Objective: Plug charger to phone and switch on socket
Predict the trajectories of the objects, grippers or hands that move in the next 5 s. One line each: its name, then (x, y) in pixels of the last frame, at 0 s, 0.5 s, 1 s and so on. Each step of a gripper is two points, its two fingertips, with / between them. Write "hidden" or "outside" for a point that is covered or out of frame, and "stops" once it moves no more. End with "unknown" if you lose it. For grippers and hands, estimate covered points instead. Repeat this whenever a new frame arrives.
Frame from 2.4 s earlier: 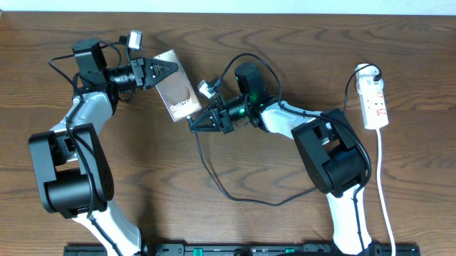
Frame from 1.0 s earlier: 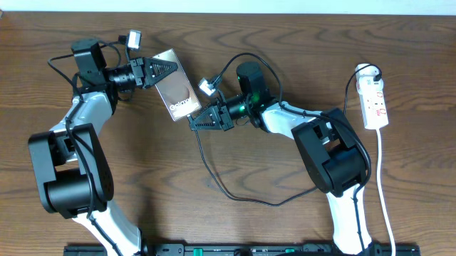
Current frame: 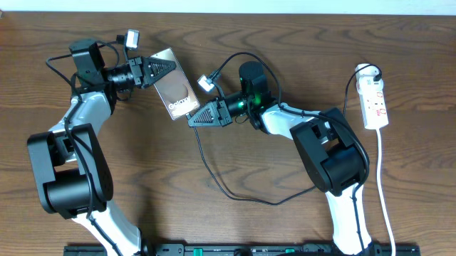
Galaxy smartphone: (174, 84) (174, 84) (177, 85) (174, 86) (150, 87) (143, 87) (143, 87) (143, 87) (147, 100) (150, 117) (154, 133)
black charging cable: (292, 197) (292, 197) (292, 197) (290, 197) (279, 192) (275, 191) (275, 191) (275, 191) (279, 197) (282, 204) (286, 212)
robot's left gripper: (175, 66)/(175, 66) (175, 66)/(175, 66) (179, 68)/(179, 67) (178, 67)/(178, 67) (147, 68)/(147, 68) (139, 68)/(139, 68) (139, 68)/(139, 68) (140, 69)/(139, 69) (148, 89)/(148, 89) (149, 118)/(149, 117) (148, 125)/(148, 124)
robot's right gripper: (189, 121)/(189, 121) (189, 121)/(189, 121) (189, 121)/(188, 115) (189, 120)/(188, 114) (192, 116)/(193, 110) (204, 94)/(212, 98) (219, 96)/(234, 104) (256, 93)/(286, 101) (278, 90)/(312, 103) (280, 94)/(313, 106) (280, 94)/(314, 107)

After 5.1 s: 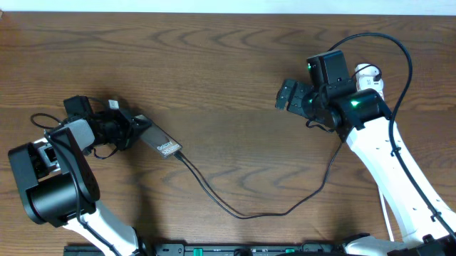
robot's left gripper: (148, 125)/(148, 124) (148, 125)/(148, 124) (148, 127)/(149, 124) (147, 128)/(150, 120) (147, 130)/(152, 115) (146, 134)/(153, 116) (146, 139)/(152, 120) (143, 144)/(151, 125) (141, 149)/(150, 129) (135, 157)/(147, 137) (126, 130)/(147, 119)

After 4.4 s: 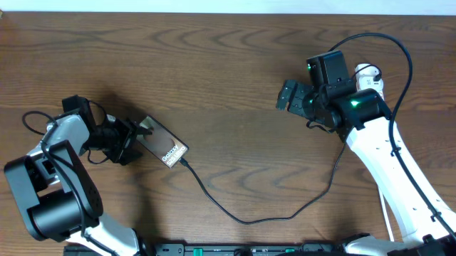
robot's left gripper: (138, 154)/(148, 134) (121, 141)/(140, 127) (152, 90)/(181, 89) (162, 86)/(192, 86) (161, 87)/(191, 87) (161, 88)/(190, 88) (161, 88)/(191, 88) stops
robot's right gripper: (281, 95)/(315, 108) (281, 95)/(315, 108) (281, 95)/(315, 108) (279, 85)/(313, 91) (369, 62)/(392, 74) (395, 54)/(414, 68) (386, 76)/(406, 87) (380, 82)/(400, 91) (367, 80)/(388, 88) (362, 82)/(381, 91) (363, 84)/(381, 93)

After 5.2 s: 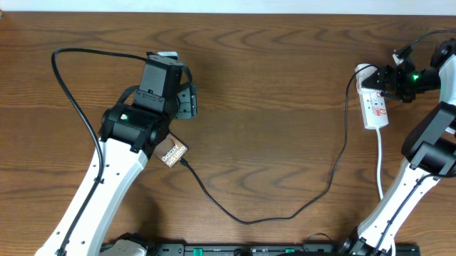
robot's left gripper: (160, 92)/(190, 92) (160, 92)/(190, 92) (160, 93)/(190, 93) (160, 94)/(189, 94) (160, 94)/(189, 94) (160, 94)/(189, 94) (160, 94)/(189, 94) (158, 93)/(188, 93) (142, 98)/(175, 98) (111, 136)/(144, 131) (114, 145)/(144, 140)
robot's right gripper: (363, 85)/(381, 94) (359, 84)/(378, 93) (357, 83)/(381, 96) (387, 75)/(415, 95) (410, 62)/(443, 87) stops

